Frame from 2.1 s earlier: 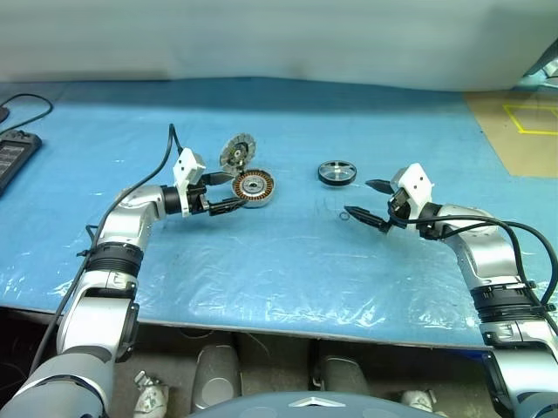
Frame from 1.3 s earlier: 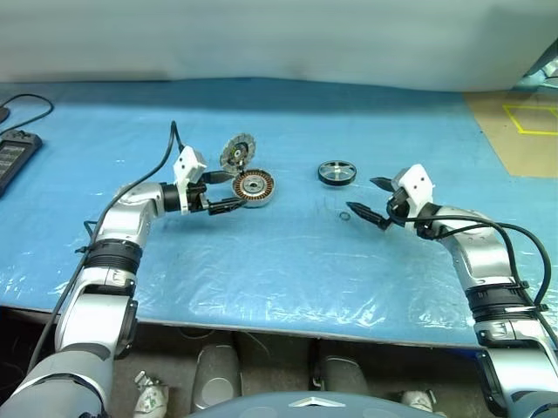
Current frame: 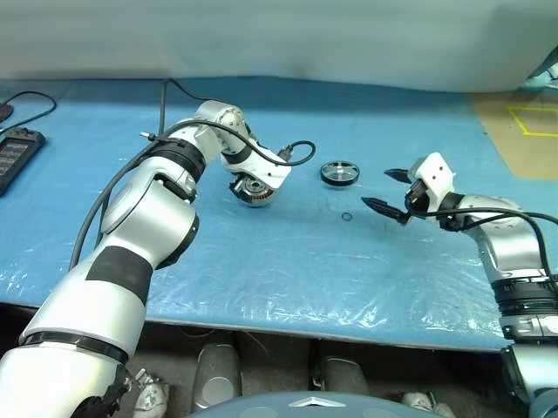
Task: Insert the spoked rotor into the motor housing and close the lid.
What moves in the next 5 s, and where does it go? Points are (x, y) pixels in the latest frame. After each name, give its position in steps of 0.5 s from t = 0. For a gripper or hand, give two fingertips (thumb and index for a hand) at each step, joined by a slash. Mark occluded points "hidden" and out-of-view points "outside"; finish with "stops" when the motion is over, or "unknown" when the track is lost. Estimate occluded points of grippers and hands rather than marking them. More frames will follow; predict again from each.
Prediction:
motor housing with copper coils: (254, 187) (254, 187) (254, 187) (254, 188) (259, 192) (272, 209) (286, 226) (293, 237) (291, 239) (286, 239) (286, 239)
round silver motor lid: (238, 153) (238, 153) (238, 153) (239, 154) (244, 157) (266, 171) (289, 186) (297, 193) (297, 197) (291, 197) (291, 197)
left gripper: (270, 180)/(252, 203) (269, 179)/(243, 204) (269, 184)/(238, 210) (267, 190)/(241, 214) (262, 195)/(250, 212) (271, 208)/(258, 224) (279, 222)/(266, 237) (291, 224)/(258, 249) (275, 218)/(250, 257) (251, 218)/(239, 257) (245, 214)/(246, 249)
right gripper: (384, 172)/(360, 198) (380, 168)/(359, 195) (377, 169)/(356, 196) (378, 169)/(356, 195) (383, 176)/(359, 201) (381, 179)/(357, 204) (379, 183)/(354, 207) (373, 186)/(350, 209) (363, 190)/(342, 214) (357, 197)/(336, 219) (350, 204)/(331, 222)

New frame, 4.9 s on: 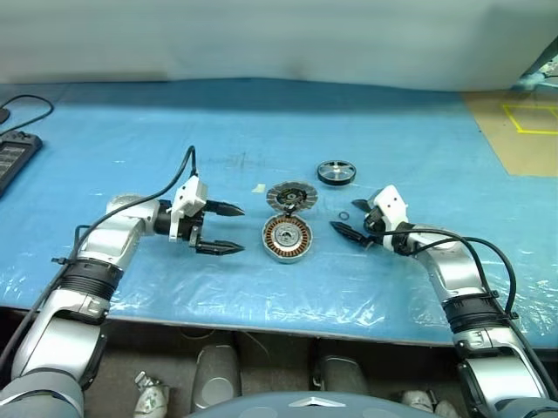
small black ring washer: (344, 215) (344, 215) (342, 214) (341, 217) (340, 220) (295, 219) (282, 226) (285, 233) stops
left gripper: (245, 213)/(245, 249) (246, 216)/(248, 250) (242, 208)/(245, 241) (242, 206)/(246, 239) (244, 205)/(248, 239) (248, 209)/(253, 240) (245, 212)/(250, 244) stops
right gripper: (350, 202)/(330, 222) (346, 212)/(339, 219) (345, 212)/(338, 219) (343, 213)/(337, 220) (341, 217)/(337, 223) (296, 213)/(295, 224) (282, 221)/(278, 230) (283, 228)/(282, 236) stops

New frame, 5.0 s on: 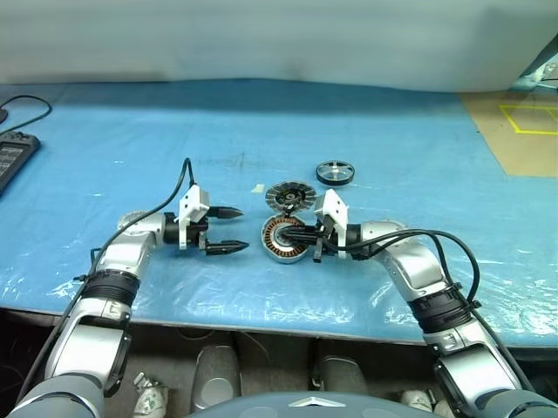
right gripper: (281, 229)/(279, 234) (282, 231)/(281, 236) (285, 233)/(283, 238) (285, 231)/(284, 237) (285, 231)/(283, 236) (287, 230)/(286, 234) (291, 224)/(290, 228) (331, 211)/(327, 218) (334, 185)/(332, 191) (337, 169)/(335, 175) (337, 170)/(333, 176)

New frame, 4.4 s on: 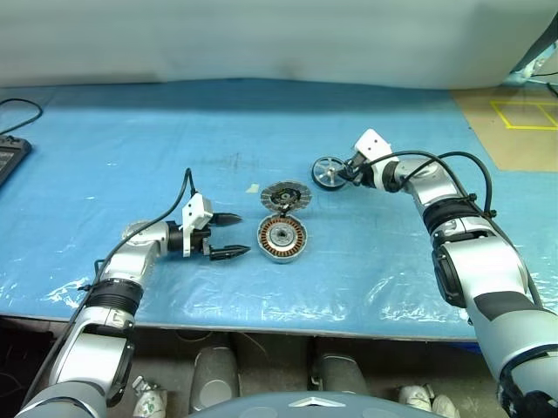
spoked rotor with black rim: (330, 173) (330, 173) (331, 173) (331, 172) (332, 173) (333, 174) (339, 174) (335, 203) (317, 228) (295, 228) (292, 230)
left gripper: (243, 219)/(251, 248) (243, 219)/(251, 249) (243, 220)/(250, 249) (242, 220)/(250, 250) (242, 220)/(250, 250) (242, 220)/(250, 250) (242, 220)/(250, 251) (247, 221)/(253, 252) (251, 222)/(257, 253) stops
right gripper: (337, 169)/(335, 174) (337, 170)/(334, 176) (337, 170)/(332, 178) (337, 171)/(331, 179) (339, 173)/(334, 180) (341, 175)/(336, 181) (348, 178)/(344, 182) (346, 207)/(342, 212) (330, 231)/(327, 238) (307, 229)/(305, 236) (303, 230)/(302, 236)

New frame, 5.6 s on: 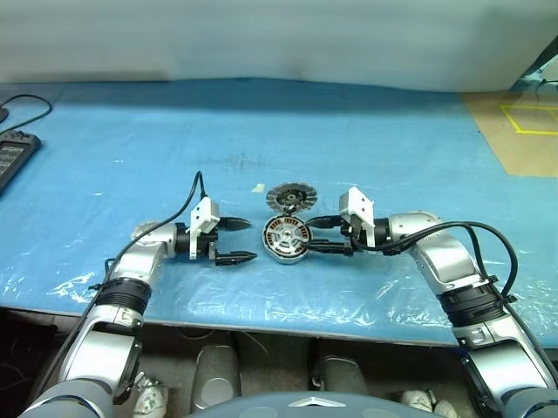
round silver motor lid: (291, 197) (291, 197) (291, 197) (291, 197) (290, 210) (287, 232) (288, 234) (288, 233) (288, 223) (288, 205) (288, 193)
right gripper: (305, 223)/(301, 245) (309, 225)/(308, 232) (339, 203)/(338, 206) (304, 172)/(303, 176) (285, 196)/(284, 201) (279, 230)/(278, 234) (283, 215)/(282, 220) (284, 215)/(283, 220) (301, 205)/(296, 211) (329, 186)/(318, 193) (346, 174)/(331, 182)
human hand: outside outside outside outside outside outside outside (275, 253)/(253, 222) (279, 236)/(260, 210) (286, 207)/(268, 192) (289, 185)/(272, 179)

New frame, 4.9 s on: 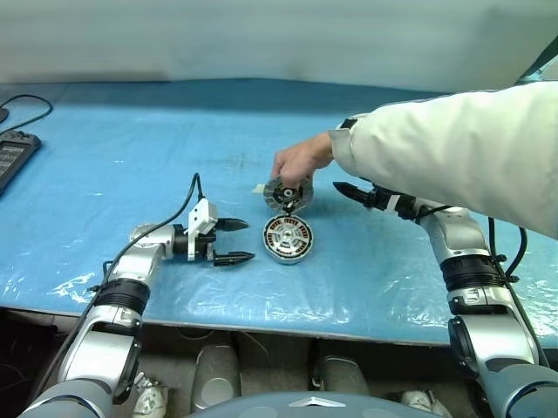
round silver motor lid: (289, 193) (288, 193) (288, 193) (291, 200) (286, 228) (285, 235) stops
right gripper: (349, 175)/(333, 183) (337, 169)/(324, 178) (319, 165)/(312, 171) (293, 177)/(291, 181) (286, 218)/(285, 222) (288, 229)/(287, 234) (284, 216)/(281, 239) (280, 217)/(276, 243) (280, 212)/(275, 248) (282, 218)/(279, 251) (286, 216)/(282, 247)

